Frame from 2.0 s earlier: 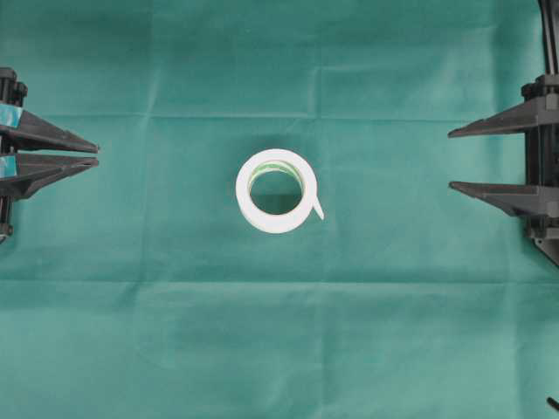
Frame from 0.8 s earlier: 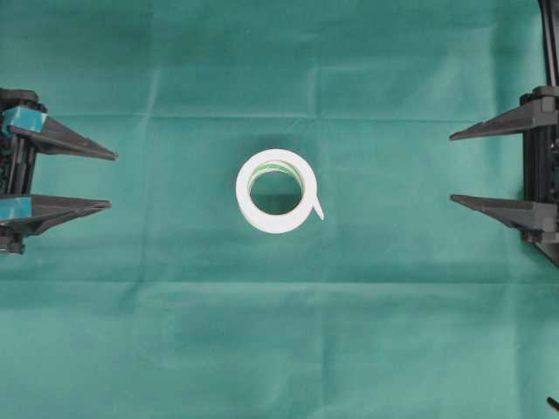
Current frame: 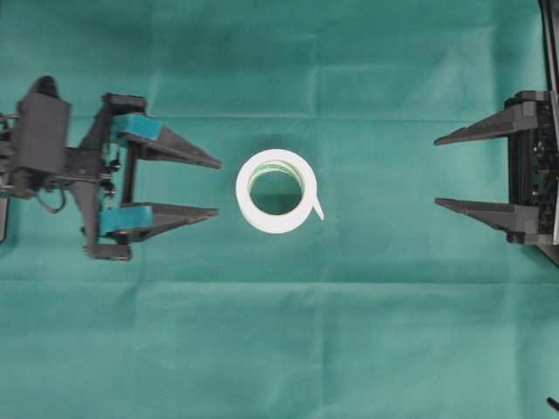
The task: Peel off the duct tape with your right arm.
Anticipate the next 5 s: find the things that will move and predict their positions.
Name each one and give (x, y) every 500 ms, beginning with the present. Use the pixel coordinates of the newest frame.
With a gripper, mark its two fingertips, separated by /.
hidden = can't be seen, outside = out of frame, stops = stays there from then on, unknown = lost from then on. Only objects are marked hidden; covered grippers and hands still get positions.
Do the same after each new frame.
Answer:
white duct tape roll: (276, 190) (276, 190) (276, 190) (276, 190) (276, 190) (276, 190) (276, 190) (276, 190) (270, 191) (271, 183) (274, 172)
robot's left gripper: (220, 166)/(215, 219) (257, 167)/(253, 218) (259, 180)/(253, 226) (263, 179)/(257, 223) (276, 191)/(270, 231) (280, 201)/(273, 240) (282, 205)/(276, 242) (282, 208)/(276, 241) (278, 223)/(274, 236) (282, 217)/(278, 230) (288, 203)/(283, 218)

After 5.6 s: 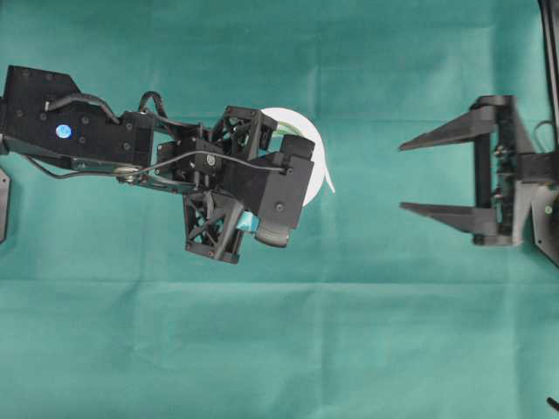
white duct tape roll: (278, 159) (278, 159) (278, 159) (278, 159) (276, 156) (273, 153) (272, 154) (272, 157) (271, 162) (269, 170) (273, 173)
robot's left gripper: (289, 200)/(284, 215) (289, 200)/(284, 215) (289, 200)/(284, 215) (289, 200)/(284, 215) (288, 199)/(284, 214) (288, 197)/(283, 212) (287, 197)/(283, 212) (286, 202)/(281, 217) (286, 204)/(281, 219) (286, 210)/(280, 226) (285, 211)/(280, 226)
robot's right gripper: (406, 208)/(402, 154) (349, 214)/(346, 161) (330, 209)/(327, 157) (327, 195)/(327, 153) (326, 177)/(326, 163) (326, 170)/(326, 165) (327, 162)/(327, 157) (328, 155)/(328, 152) (327, 161)/(327, 158) (325, 177)/(325, 174) (326, 195)/(326, 195)

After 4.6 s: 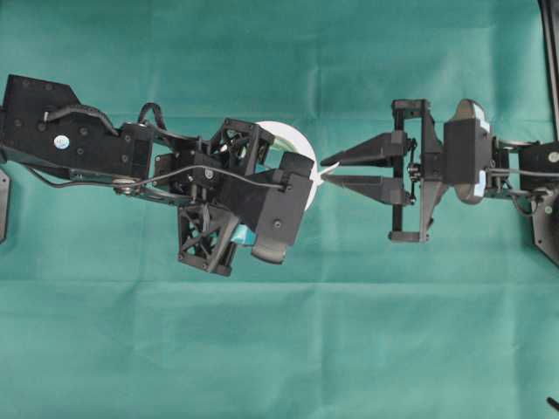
white duct tape roll: (269, 172) (273, 173) (273, 174) (271, 186) (267, 212) (270, 229) (288, 235) (295, 239) (296, 242) (291, 262) (294, 258)
robot's left gripper: (285, 211)/(280, 226) (285, 211)/(280, 226) (285, 214)/(280, 229) (279, 227)/(273, 241) (272, 250)/(265, 265) (268, 276)/(260, 291) (280, 288)/(271, 300) (282, 288)/(273, 301) (281, 288)/(273, 301) (278, 305)/(269, 317) (282, 298)/(273, 311)
robot's right gripper: (325, 182)/(325, 180) (326, 196)/(326, 196) (326, 197)/(326, 197) (328, 187)/(328, 187) (331, 175)/(331, 175) (332, 133)/(332, 133) (313, 91)/(313, 91) (300, 77)/(300, 77) (302, 80)/(302, 80) (303, 93)/(316, 51) (316, 101)/(329, 58)

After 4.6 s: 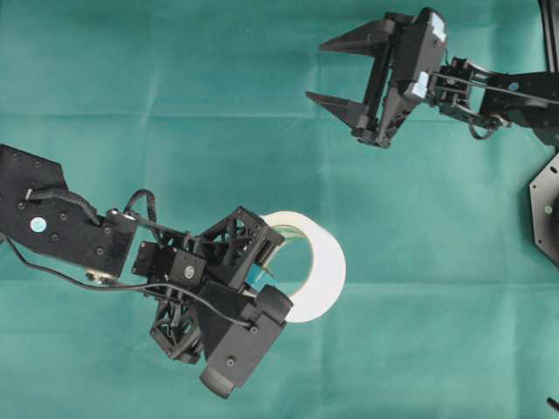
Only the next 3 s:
white duct tape roll: (290, 266) (295, 256) (300, 224) (306, 193) (310, 164) (307, 156) (306, 153)
robot's left gripper: (278, 302)/(269, 314) (285, 294)/(276, 306) (311, 267)/(303, 281) (318, 247)/(312, 263) (304, 210)/(300, 228) (304, 205)/(301, 223) (303, 203)/(299, 221)
robot's right gripper: (306, 94)/(319, 53) (318, 103)/(330, 60) (342, 124)/(352, 79) (354, 153)/(360, 107) (354, 200)/(352, 152) (324, 192)/(326, 148) (304, 189)/(307, 145)

